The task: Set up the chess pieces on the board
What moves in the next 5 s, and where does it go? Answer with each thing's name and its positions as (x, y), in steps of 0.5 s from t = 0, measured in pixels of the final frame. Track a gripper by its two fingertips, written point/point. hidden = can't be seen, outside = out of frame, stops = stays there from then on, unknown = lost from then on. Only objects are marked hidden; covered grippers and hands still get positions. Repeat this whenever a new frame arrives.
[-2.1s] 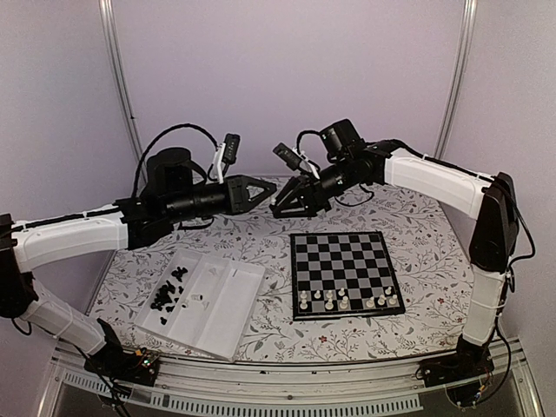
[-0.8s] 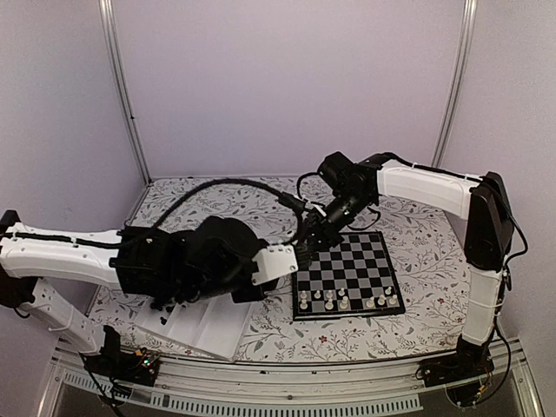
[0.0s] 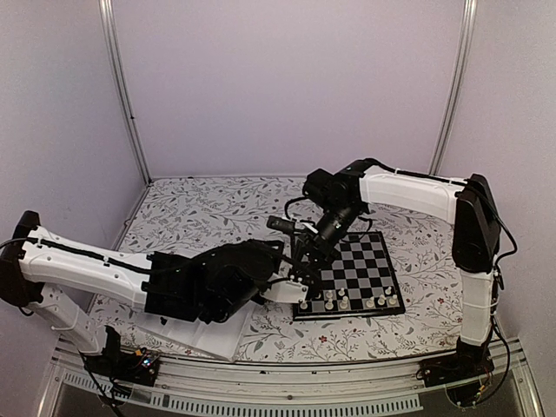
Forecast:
tall white chess piece: hidden hidden hidden hidden (277, 212) (278, 211) hidden hidden (301, 222) (335, 259) (359, 292)
robot's left gripper: (280, 243)/(276, 262) (287, 250)/(281, 267) (285, 259)/(283, 265) (267, 228)/(268, 233) (276, 215)/(278, 219) (281, 218)/(282, 222) (282, 221)/(283, 225) (282, 222)/(283, 226) (272, 213)/(279, 226) (252, 199)/(263, 215) (249, 202)/(260, 217)
robot's right gripper: (292, 279)/(291, 278) (289, 283)/(289, 282) (290, 286)/(290, 285) (307, 242)/(301, 226) (321, 194)/(318, 173) (282, 222)/(279, 207) (278, 222)/(274, 210) (276, 219)/(275, 213) (289, 215)/(289, 212) (349, 264)/(349, 261) (356, 295)/(356, 291)

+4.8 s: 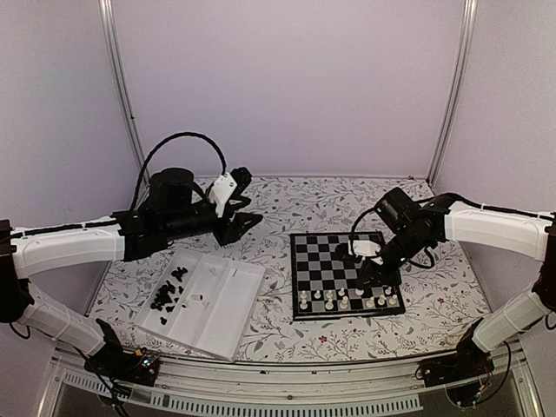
tall white chess piece: (360, 289) (358, 297) stops
robot's left gripper: (249, 202)/(261, 217) (249, 202)/(260, 218) (250, 204)/(261, 220) (250, 206)/(262, 221) (234, 201)/(247, 209) (188, 270)/(201, 271) (190, 293)/(204, 288) (189, 297)/(203, 287) (189, 299)/(201, 290) (195, 302)/(204, 296) (194, 299)/(201, 296)
robot's right gripper: (358, 287)/(358, 284) (353, 298)/(353, 294) (356, 302)/(356, 299) (355, 301)/(355, 295) (351, 280)/(350, 266) (349, 263)/(349, 249) (347, 265)/(347, 251) (348, 270)/(347, 256) (348, 274)/(347, 260) stops

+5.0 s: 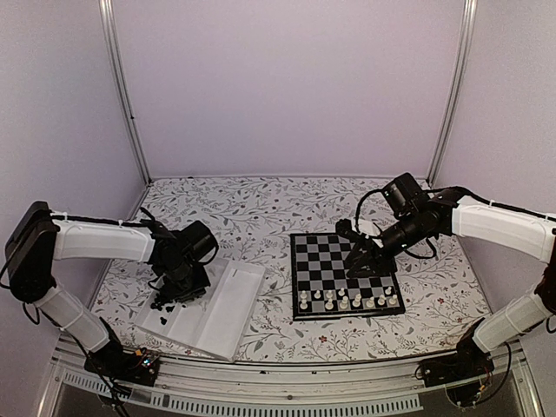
white chess knight: (196, 297) (196, 296) hidden hidden (242, 249) hidden hidden hidden hidden (299, 251) (307, 272)
robot's left gripper: (193, 298)/(200, 295) (190, 299)/(201, 295) (195, 297)/(201, 295) (195, 286)/(201, 286) (239, 252)/(243, 256) (275, 258)/(279, 263) (278, 257)/(281, 263) (279, 258)/(283, 264) (263, 243)/(275, 259) (186, 159)/(223, 169) (181, 163)/(211, 170)
robot's right gripper: (348, 276)/(347, 262) (348, 276)/(347, 262) (348, 276)/(347, 263) (346, 273)/(345, 259) (321, 236)/(320, 224) (293, 241)/(288, 239) (287, 250)/(283, 249) (283, 256)/(282, 256) (284, 253)/(283, 252) (309, 241)/(309, 239) (316, 279)/(316, 278)

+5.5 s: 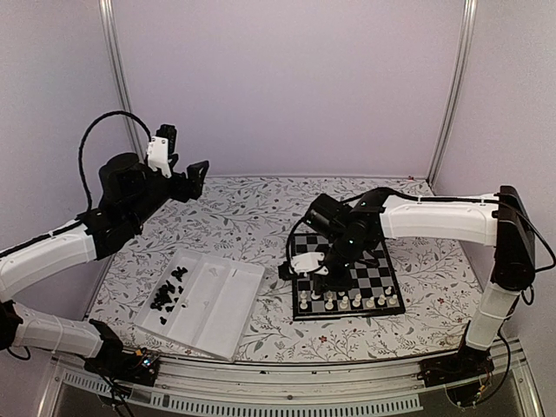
robot's left gripper: (178, 157)/(208, 164) (178, 158)/(207, 164) (179, 158)/(208, 164) (181, 159)/(209, 165) (190, 189)/(207, 191) (193, 274)/(208, 277) (185, 304)/(201, 308) (180, 306)/(198, 311) (182, 304)/(199, 309) (183, 300)/(201, 304) (189, 291)/(207, 293)
robot's right gripper: (316, 293)/(316, 291) (320, 302)/(319, 301) (319, 304)/(318, 302) (319, 306)/(318, 300) (334, 262)/(334, 253) (341, 257)/(341, 248) (339, 261)/(339, 252) stops

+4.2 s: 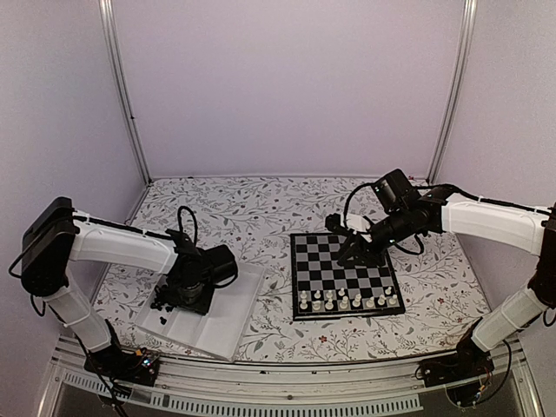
robot's left gripper: (182, 304)/(199, 308) (184, 297)/(202, 300) (189, 289)/(206, 292) (191, 286)/(208, 289) (198, 286)/(211, 288) (193, 287)/(206, 289) (198, 278)/(215, 276) (204, 270)/(220, 266) (203, 266)/(214, 263) (204, 270)/(214, 268) (208, 269)/(215, 267)
robot's right gripper: (339, 263)/(339, 255) (339, 265)/(339, 256) (339, 265)/(339, 257) (338, 267)/(338, 258) (337, 271)/(337, 263) (335, 273)/(335, 265) (334, 275)/(334, 267) (335, 277)/(334, 269) (334, 278)/(334, 270) (334, 280)/(334, 272) (334, 282)/(333, 274)

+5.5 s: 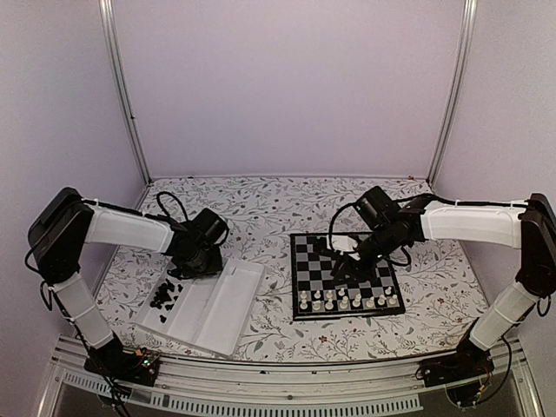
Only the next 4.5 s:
white chess pawn: hidden hidden hidden (243, 248) (244, 248) hidden hidden (255, 257) (300, 238) (346, 254)
robot's left gripper: (208, 271)/(213, 270) (208, 258)/(213, 256) (227, 252)/(230, 249) (241, 248)/(244, 244) (241, 246)/(244, 243) (240, 247)/(242, 243) (243, 246)/(246, 243) (243, 249)/(250, 240) (211, 224)/(222, 215) (190, 219)/(205, 214)
robot's right gripper: (333, 284)/(332, 276) (317, 258)/(317, 248) (266, 252)/(269, 244) (246, 243)/(252, 235) (245, 248)/(250, 241) (241, 258)/(245, 251) (243, 255)/(246, 251) (249, 251)/(250, 249) (304, 235)/(305, 234) (356, 257)/(356, 255)

